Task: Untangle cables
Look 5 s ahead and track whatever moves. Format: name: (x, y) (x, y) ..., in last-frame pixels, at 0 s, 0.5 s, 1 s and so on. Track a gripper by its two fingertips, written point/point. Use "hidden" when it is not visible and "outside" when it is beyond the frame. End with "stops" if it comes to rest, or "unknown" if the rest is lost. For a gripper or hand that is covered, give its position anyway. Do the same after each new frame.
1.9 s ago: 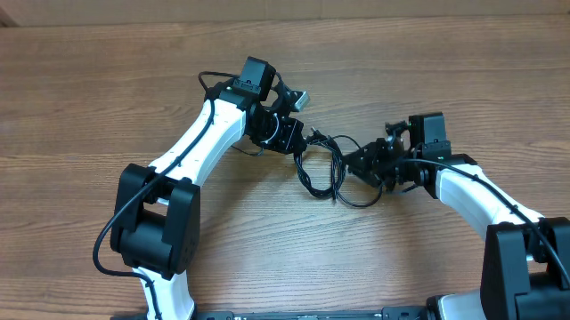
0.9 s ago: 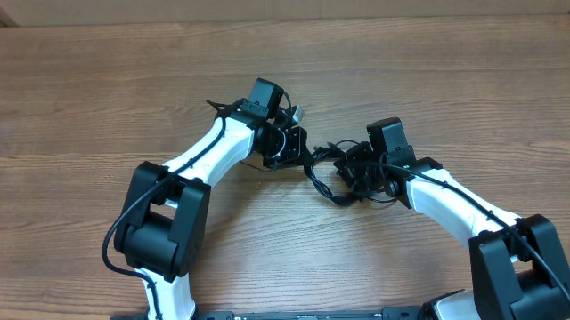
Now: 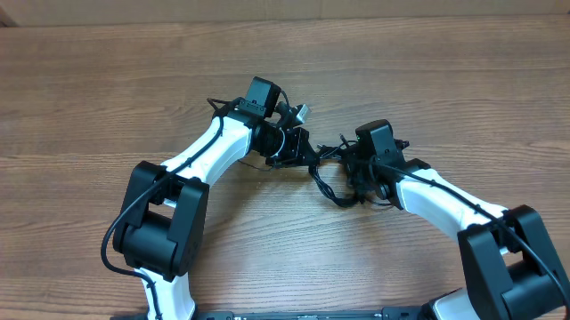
black cable bundle: (342, 177) (339, 175) (327, 171) (328, 171) (331, 173) (335, 176) (337, 176) (335, 172) (350, 174) stops
robot's left gripper: (318, 161)/(318, 161) (309, 160)/(309, 160) (288, 157)/(288, 157) (289, 156)/(289, 156) (296, 158)/(296, 158) (305, 161)/(305, 161) (305, 161)/(306, 161) (297, 160)/(297, 160) (283, 157)/(293, 159) (294, 172)/(319, 180) (312, 178)/(323, 179)
robot's right gripper: (345, 159)/(347, 165) (343, 167)/(343, 167) (339, 157)/(339, 157) (329, 160)/(333, 168) (329, 162)/(333, 170) (336, 162)/(339, 171) (336, 163)/(339, 168) (337, 165)/(337, 165) (357, 159)/(357, 159) (360, 157)/(360, 157) (355, 155)/(355, 155)

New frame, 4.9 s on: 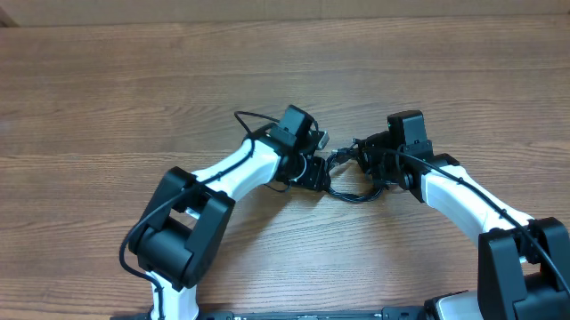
black cable bundle: (356, 174) (348, 175) (337, 173) (328, 174) (321, 174) (317, 180) (314, 187) stops
robot's left gripper: (311, 180)/(327, 182) (308, 174)/(309, 174) (293, 164)/(293, 164) (288, 161)/(288, 161) (278, 159)/(278, 159) (262, 165)/(264, 165) (265, 145)/(279, 147) (269, 142)/(283, 148) (277, 150)/(290, 157) (284, 152)/(293, 157) (294, 152)/(303, 157)
robot's right gripper: (356, 154)/(356, 154) (362, 155)/(362, 155) (378, 182)/(378, 182) (378, 204)/(378, 204) (366, 212)/(366, 212) (381, 210)/(383, 211) (371, 181)/(382, 189) (368, 178)/(385, 190) (366, 173)/(385, 186) (365, 174)/(384, 186) (343, 190)/(357, 199)

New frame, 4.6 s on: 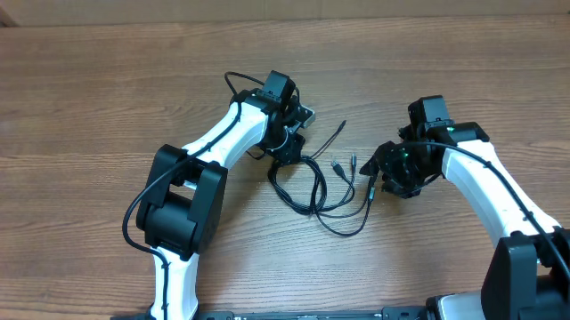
robot's left gripper: (289, 153)/(298, 158) (297, 153)/(306, 159) (301, 154)/(307, 158) (299, 151)/(306, 156) (301, 154)/(307, 160) (303, 154)/(310, 161) (306, 149)/(312, 156) (306, 155)/(312, 163) (305, 153)/(311, 161) (310, 154)/(311, 154) (300, 153)/(306, 160)
robot's right gripper: (362, 174)/(380, 186) (332, 193)/(345, 202) (317, 196)/(327, 204) (318, 197)/(324, 202) stops

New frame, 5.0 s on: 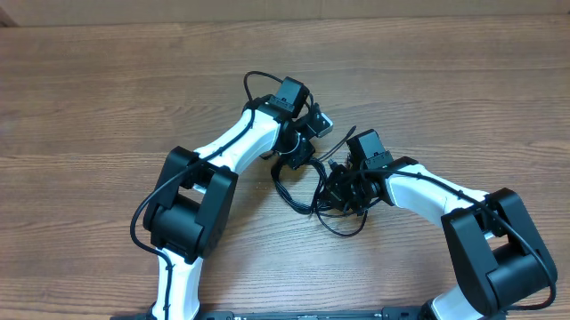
black cable bundle: (317, 187) (318, 186) (318, 181) (308, 171) stops
robot's left gripper: (300, 153)/(306, 160) (302, 154)/(308, 162) (316, 150)/(317, 150) (286, 129)/(286, 129) (266, 121)/(273, 121) (280, 123)/(289, 128) (283, 128)/(292, 136) (283, 131)/(291, 139) (284, 127)/(293, 134) (290, 131)/(299, 139) (292, 126)/(301, 134)

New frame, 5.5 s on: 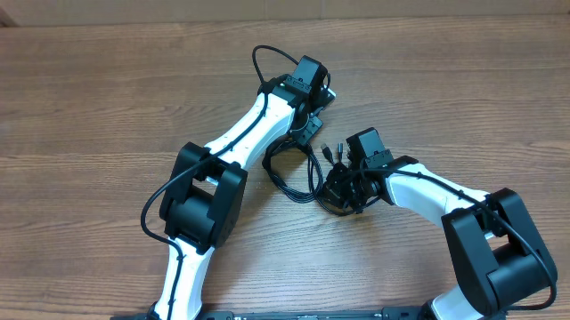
black cable bundle: (305, 170) (305, 170) (305, 170) (305, 170) (307, 169) (308, 168) (309, 166) (312, 161) (287, 145) (265, 138) (270, 148)
robot's left gripper: (295, 122)/(304, 130) (300, 130)/(309, 138) (283, 133)/(292, 141) (284, 136)/(294, 144) (289, 132)/(298, 140) (291, 130)/(301, 139) (295, 125)/(305, 134) (300, 122)/(310, 131) (261, 103)/(274, 107) (226, 108)/(239, 108) (247, 120)/(259, 122)
robot's right gripper: (320, 197)/(320, 197) (320, 197)/(320, 197) (320, 197)/(320, 197) (320, 197)/(321, 197) (320, 197)/(320, 197) (320, 197)/(320, 197) (320, 196)/(320, 197) (320, 196)/(321, 197) (322, 198)/(322, 198) (321, 197)/(321, 197) (307, 159)/(315, 164)

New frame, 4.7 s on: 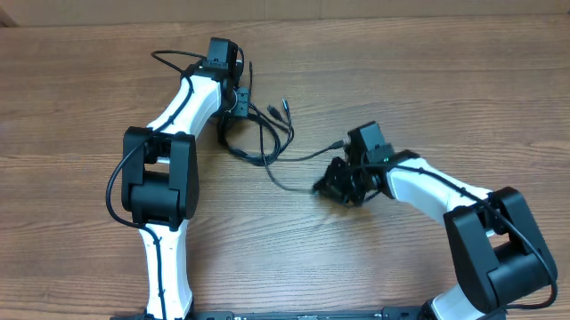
black cable bundle: (262, 139) (276, 153) (279, 158) (283, 162) (288, 167) (293, 172) (293, 173) (294, 173) (293, 170) (286, 164) (279, 160)
robot's left gripper: (229, 112)/(241, 112) (258, 127)/(269, 129) (260, 130)/(272, 132) (265, 141)/(276, 144) (270, 143)/(282, 146) (271, 143)/(283, 146) (271, 142)/(283, 146) (272, 143)/(283, 147) (270, 143)/(280, 147) (260, 131)/(270, 134) (208, 129)/(223, 130)
robot's right gripper: (315, 188)/(319, 191) (305, 160)/(314, 164) (293, 166)/(301, 168) (309, 175)/(313, 176) (307, 178)/(317, 179) (309, 166)/(314, 165) (310, 174)/(312, 174) stops

